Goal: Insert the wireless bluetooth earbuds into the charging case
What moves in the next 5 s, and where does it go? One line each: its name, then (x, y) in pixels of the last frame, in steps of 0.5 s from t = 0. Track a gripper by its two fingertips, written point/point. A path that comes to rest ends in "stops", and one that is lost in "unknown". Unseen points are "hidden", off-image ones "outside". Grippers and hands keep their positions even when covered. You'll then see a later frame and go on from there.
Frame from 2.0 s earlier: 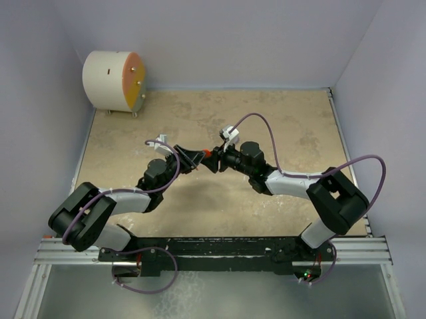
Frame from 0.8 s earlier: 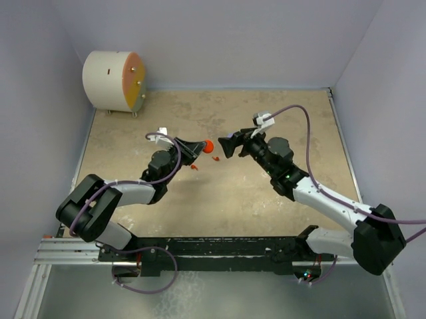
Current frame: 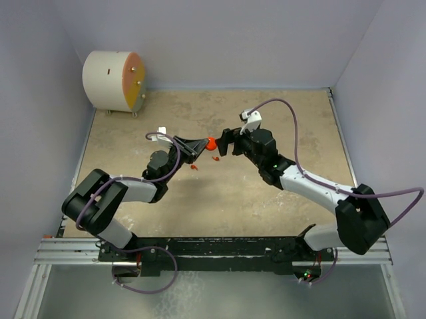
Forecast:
robot's right gripper: (216, 140)/(237, 134) (213, 142)/(233, 136) (211, 143)/(231, 137) (211, 144)/(231, 139) (212, 151)/(231, 146) (217, 149)/(237, 144) (215, 144)/(234, 139) (211, 139)/(221, 138) (211, 136)/(218, 137) (211, 137)/(216, 138) (212, 138)/(214, 138)

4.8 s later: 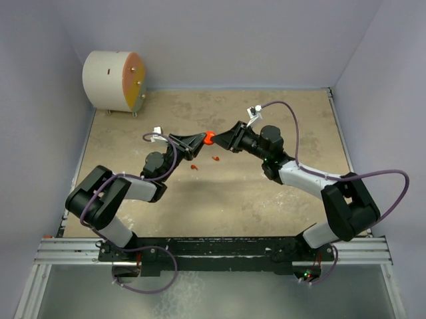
orange charging case: (209, 138) (209, 138) (210, 139) (211, 139) (213, 141) (214, 142) stops

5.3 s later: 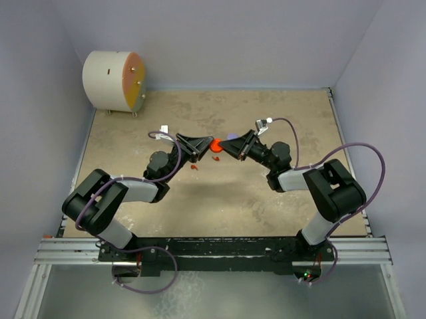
orange charging case: (216, 145) (218, 142) (218, 141) (218, 141) (218, 142) (218, 142) (219, 143) (217, 139) (214, 132) stops
robot's left gripper: (212, 141)/(213, 138) (213, 141)/(213, 138) (213, 140)/(214, 137) (214, 139)/(214, 136) (214, 140)/(215, 136) (215, 140)/(216, 137) (215, 140)/(216, 138) (214, 140)/(214, 138) (209, 130)/(211, 127) stops
robot's right gripper: (219, 143)/(219, 144) (221, 138)/(221, 140) (221, 139)/(221, 140) (221, 139)/(221, 141) (221, 140)/(221, 141) (220, 140)/(220, 141) (220, 139)/(220, 142) (220, 128)/(225, 132) (227, 108)/(243, 112) (227, 111)/(244, 115) (216, 120)/(233, 122)

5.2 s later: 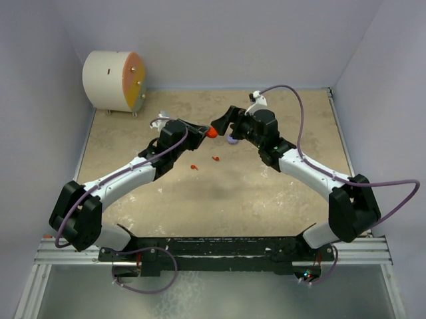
orange charging case: (211, 132) (211, 134) (210, 135) (205, 135) (194, 141) (178, 146) (167, 147) (164, 149) stops
robot's left gripper: (206, 131)/(208, 128) (206, 132)/(208, 128) (206, 131)/(208, 128) (206, 130)/(208, 127) (184, 140)/(185, 137) (178, 141)/(179, 138) (160, 145)/(160, 143) stops
robot's right gripper: (213, 122)/(230, 125) (215, 131)/(232, 134) (215, 134)/(232, 136) (213, 135)/(230, 137) (222, 129)/(240, 130) (212, 157)/(226, 153) (196, 154)/(206, 149) (190, 164)/(199, 158) (189, 167)/(197, 161) stops

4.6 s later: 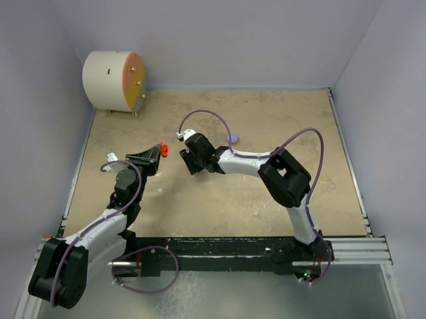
orange charging case: (164, 150) (163, 150) (162, 149) (161, 149) (160, 149) (160, 149) (161, 150) (162, 151) (176, 141) (189, 135) (193, 136)
robot's left gripper: (159, 148)/(159, 145) (158, 148)/(158, 145) (157, 147)/(157, 144) (155, 147)/(154, 144) (155, 148)/(154, 145) (154, 148)/(153, 145) (154, 148)/(153, 145) (157, 149)/(156, 146) (172, 138)/(172, 135) (186, 133)/(186, 129) (190, 134)/(189, 130)
robot's right gripper: (189, 168)/(196, 163) (189, 168)/(196, 163) (189, 168)/(196, 164) (189, 168)/(195, 164) (190, 168)/(195, 165) (190, 168)/(195, 165) (191, 168)/(193, 167) (193, 165)/(195, 164) (197, 126)/(199, 125) (197, 125)/(199, 123) (199, 121)/(201, 119)

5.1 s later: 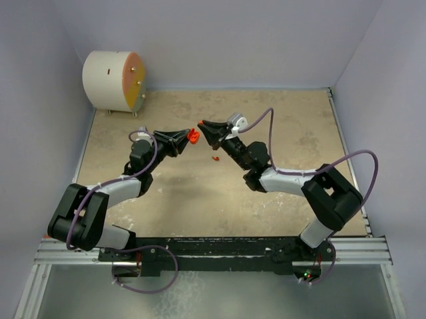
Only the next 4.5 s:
robot's left gripper: (190, 134)/(189, 130) (190, 133)/(189, 129) (195, 131)/(194, 127) stops
robot's right gripper: (200, 123)/(202, 121) (199, 124)/(201, 122) (199, 126)/(200, 124) (199, 125)/(201, 123) (199, 126)/(201, 124) (199, 127)/(201, 125) (199, 127)/(201, 125) (198, 129)/(202, 125) (196, 132)/(209, 120) (196, 108)/(214, 98)

